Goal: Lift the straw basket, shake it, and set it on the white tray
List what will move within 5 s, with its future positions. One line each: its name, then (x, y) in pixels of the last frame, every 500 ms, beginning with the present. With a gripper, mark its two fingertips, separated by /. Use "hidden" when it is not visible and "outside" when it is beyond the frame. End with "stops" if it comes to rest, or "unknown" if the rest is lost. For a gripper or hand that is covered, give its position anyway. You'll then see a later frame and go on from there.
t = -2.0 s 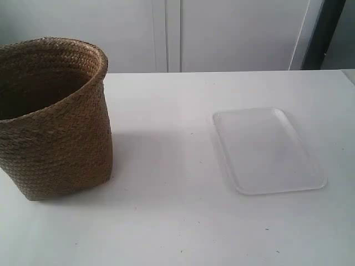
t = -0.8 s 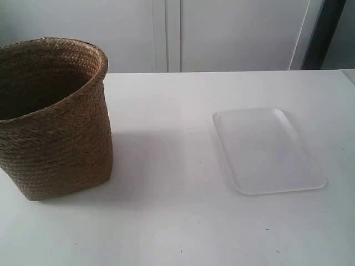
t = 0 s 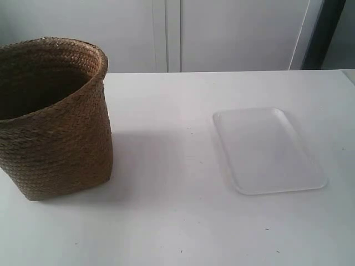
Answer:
straw basket: (51, 116) (51, 116) (53, 116) (53, 116) (53, 116) (53, 116) (53, 116) (53, 115) (75, 103) (110, 121) (128, 91)
red cylinders: hidden hidden hidden hidden hidden hidden hidden hidden hidden (120, 161) (141, 123)
left gripper: outside outside outside outside outside outside outside outside (28, 60)/(23, 75) (44, 114)/(33, 146) (40, 86)/(24, 116)
right gripper: outside outside outside outside outside (98, 11)/(134, 53) (87, 30)/(119, 70) (90, 61)/(108, 81) (108, 59)/(112, 74) (166, 111)/(180, 105) (218, 65)/(230, 89)

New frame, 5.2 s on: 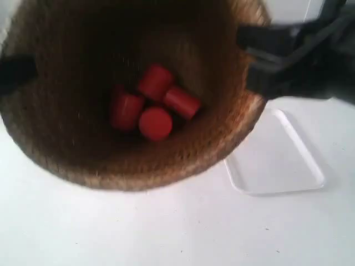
straw basket: (133, 75) (138, 85) (125, 61) (134, 110) (129, 123) (165, 99) (212, 66) (259, 72) (277, 94) (279, 99) (276, 99)
red cylinders: (152, 104) (150, 79) (132, 83) (151, 110) (157, 122) (185, 118) (219, 113) (261, 122) hidden hidden hidden
left gripper: (36, 66)/(19, 94) outside outside (34, 115)/(14, 141) (36, 132)/(17, 151) (67, 103)/(50, 115) (105, 63)/(92, 69) (184, 29)/(170, 61) (220, 45)/(202, 75) (225, 51)/(207, 78) (216, 47)/(211, 73)
right gripper: (239, 37)/(248, 79) (250, 60)/(258, 104) (258, 10)/(280, 36) (243, 92)/(258, 146) (232, 104)/(242, 152) (268, 74)/(280, 106) (316, 36)/(332, 48) (317, 39)/(339, 44) (335, 52)/(350, 57) (331, 55)/(348, 58) (328, 46)/(341, 58)

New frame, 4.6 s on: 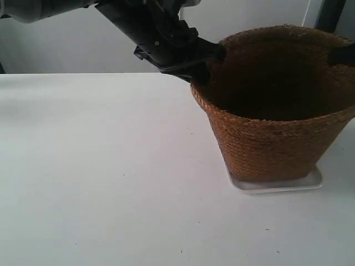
left gripper: (225, 53)/(207, 79) (214, 45)/(212, 72) outside outside outside outside outside (29, 223)/(30, 232) outside outside outside
right gripper: (328, 57)/(347, 60) (328, 43)/(339, 58) outside outside outside outside outside outside outside outside outside

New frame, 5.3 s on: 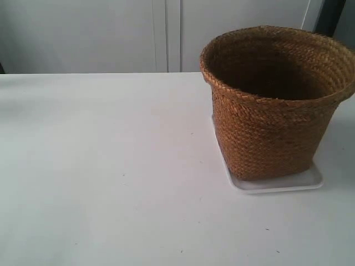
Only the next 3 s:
right gripper: outside outside outside (334, 204)/(354, 198) (339, 212)/(354, 211) (338, 220)/(354, 220) (338, 221)/(354, 221)

